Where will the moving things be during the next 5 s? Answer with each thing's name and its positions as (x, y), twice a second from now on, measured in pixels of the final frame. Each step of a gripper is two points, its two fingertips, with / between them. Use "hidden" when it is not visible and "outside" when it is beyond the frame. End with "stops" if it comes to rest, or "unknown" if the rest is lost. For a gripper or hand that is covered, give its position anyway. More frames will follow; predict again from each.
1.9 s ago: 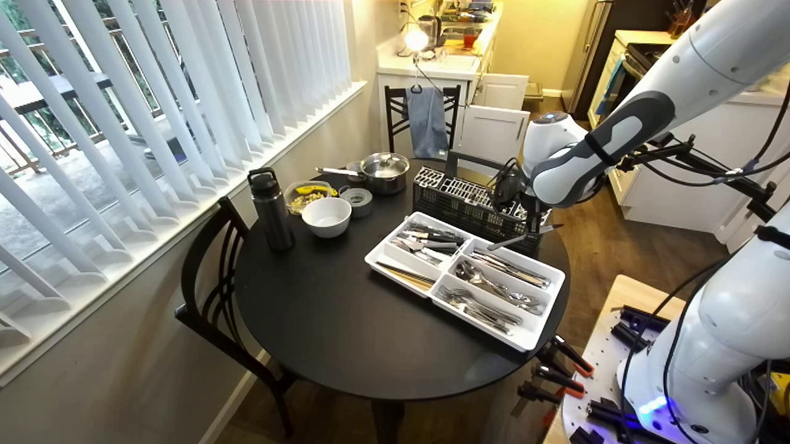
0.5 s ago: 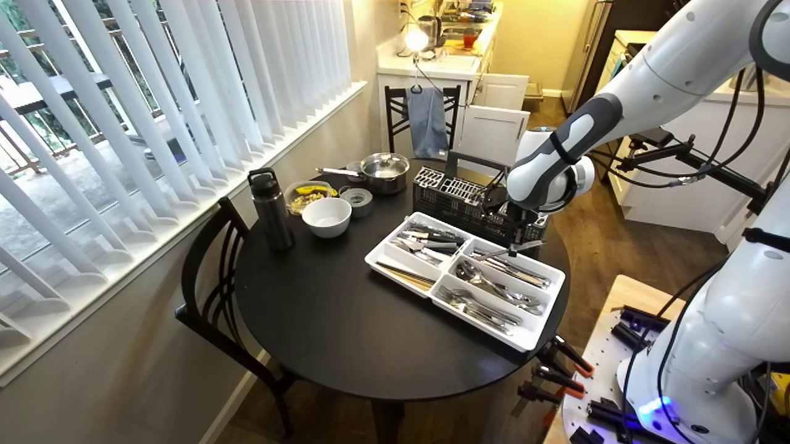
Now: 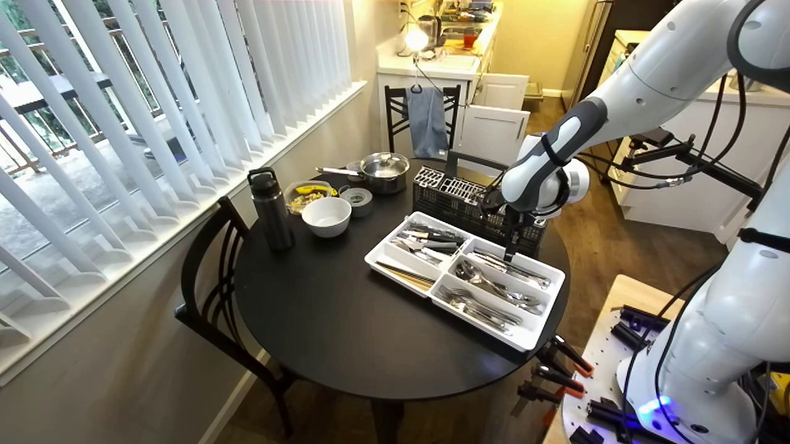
gripper: (508, 261)/(509, 254) (504, 258)/(505, 243) (498, 242)/(493, 220) (489, 228)/(477, 204) (486, 225)/(473, 200) (481, 187)/(472, 160) (483, 201)/(468, 178) (491, 191)/(473, 170) (490, 198)/(471, 178) (480, 199)/(468, 185) (476, 188)/(473, 185)

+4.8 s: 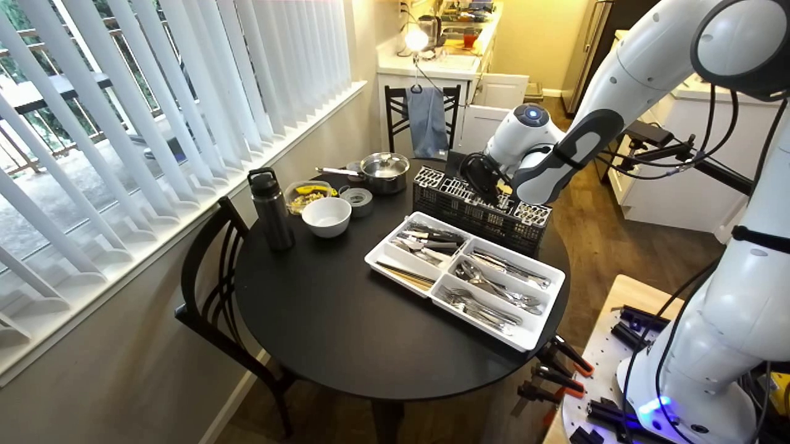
silver fork: hidden hidden (492, 208) (487, 208) (482, 208) (479, 210) (492, 232) (502, 255) (502, 285) (502, 305) (494, 311)
gripper: (475, 197)/(469, 189) (477, 178)/(477, 177) (474, 166)/(474, 165) (482, 133)/(482, 132) (479, 160)/(478, 159) (478, 177)/(477, 176) (489, 203)/(488, 202) (491, 228)/(490, 227) (489, 259)/(488, 259) (486, 282)/(485, 282) (478, 286)/(477, 286)

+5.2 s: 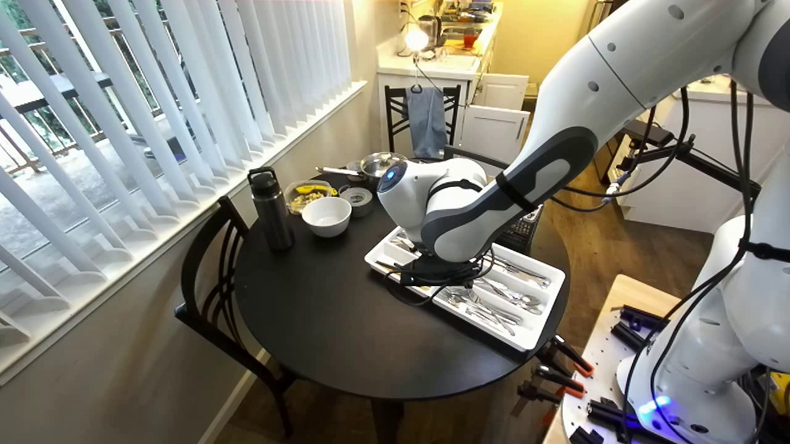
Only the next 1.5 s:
gripper: (471, 284)/(470, 284) (464, 276)/(462, 276) (471, 272)/(459, 272) (472, 269)/(444, 268)

